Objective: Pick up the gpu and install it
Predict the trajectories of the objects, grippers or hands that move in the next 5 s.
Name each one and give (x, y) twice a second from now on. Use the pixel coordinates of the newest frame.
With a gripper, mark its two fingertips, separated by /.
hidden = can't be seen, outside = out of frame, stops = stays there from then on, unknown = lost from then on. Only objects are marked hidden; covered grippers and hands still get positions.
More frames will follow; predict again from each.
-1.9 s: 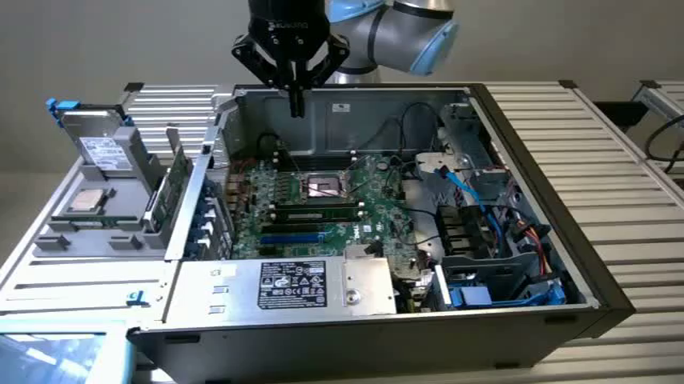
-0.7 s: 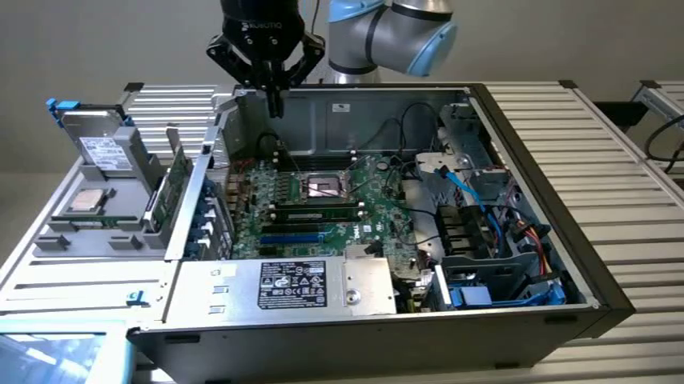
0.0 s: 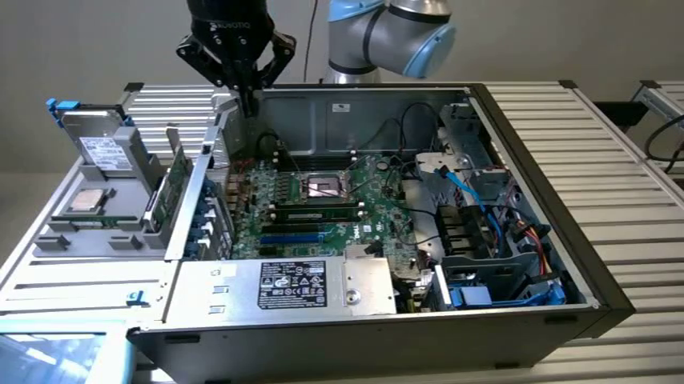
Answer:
gripper: (255, 111)/(253, 111) (237, 111)/(235, 111) (219, 111)/(218, 111) (201, 112)/(200, 112) (183, 112)/(182, 112) (165, 113)/(163, 113) (146, 113)/(145, 113) (129, 114)/(128, 114) (126, 118)/(124, 118) stops

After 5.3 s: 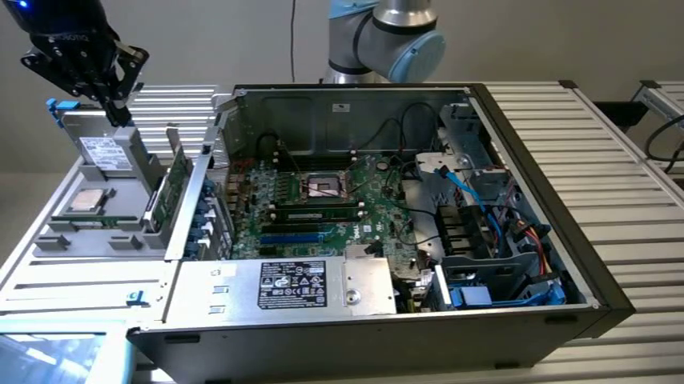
gripper: (126, 119)/(124, 119) (127, 120)/(123, 119) (136, 119)/(114, 119) (140, 123)/(113, 122) (141, 129)/(115, 128) (142, 135)/(116, 134) (143, 138)/(118, 138) (146, 143)/(121, 143) (147, 148)/(123, 148) (148, 152)/(124, 151) (150, 155)/(125, 155)

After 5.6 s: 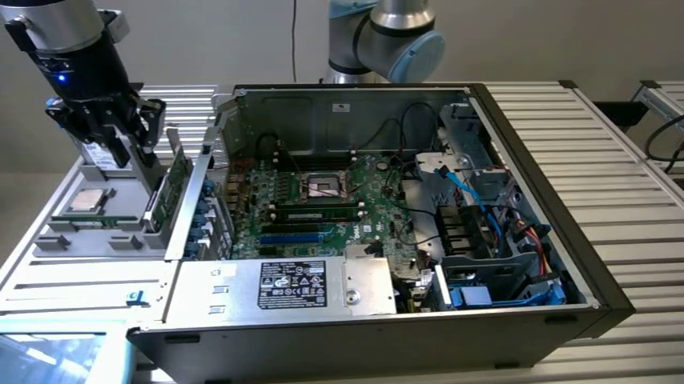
gripper: (153, 161)/(129, 160) (155, 165)/(132, 165) (161, 169)/(137, 168) (164, 173)/(141, 172) (166, 177)/(144, 177) (171, 181)/(143, 180) (173, 185)/(146, 184) (175, 189)/(149, 188) stops

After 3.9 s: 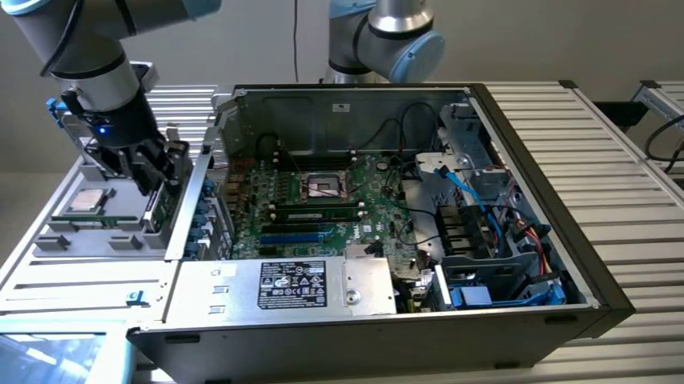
green graphics card: (167, 192) (167, 192) (167, 192) (167, 192) (167, 192) (166, 192) (165, 192) (165, 192) (160, 185) (155, 177) (150, 166)
gripper: (177, 191)/(151, 189) (178, 191)/(152, 189) (179, 191)/(153, 189) (180, 193)/(154, 191) (180, 194)/(154, 192) (179, 195)/(154, 193) (173, 195)/(161, 194) (173, 195)/(161, 194) (170, 190)/(159, 189) (166, 180)/(154, 179) (161, 169)/(148, 168)

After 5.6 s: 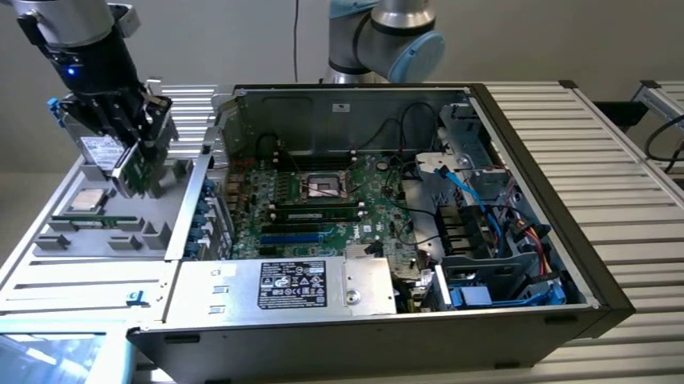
green graphics card: (143, 153) (137, 140) (135, 128) (137, 116) (140, 105) (147, 98) (163, 97) (180, 96) (196, 96) (212, 95) (229, 98)
gripper: (154, 156)/(141, 155) (149, 143)/(135, 142) (142, 130)/(129, 129) (138, 116)/(124, 115) (146, 102)/(131, 101) (157, 93)/(142, 92) (171, 91)/(155, 90) (188, 91)/(172, 90) (206, 90)/(191, 89) (225, 90)/(209, 89) (243, 90)/(228, 89)

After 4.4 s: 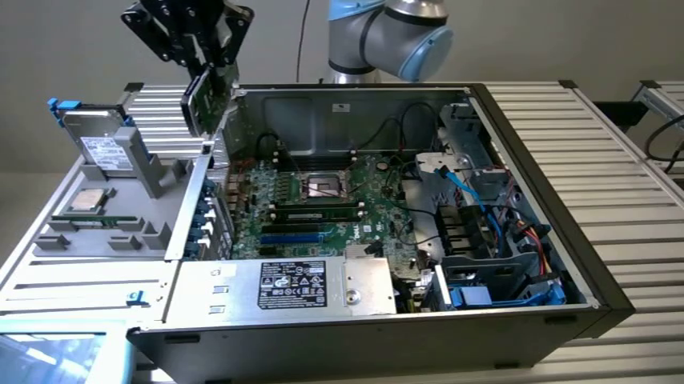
green graphics card: (208, 95) (226, 98) (243, 100) (260, 103) (276, 105) (291, 107) (308, 107) (323, 107) stops
gripper: (221, 90)/(206, 89) (240, 90)/(225, 89) (258, 91)/(243, 90) (275, 94)/(260, 93) (289, 97)/(274, 96) (304, 98)/(289, 97) (320, 99)/(304, 98) (334, 100)/(318, 99) (340, 100)/(324, 99) stops

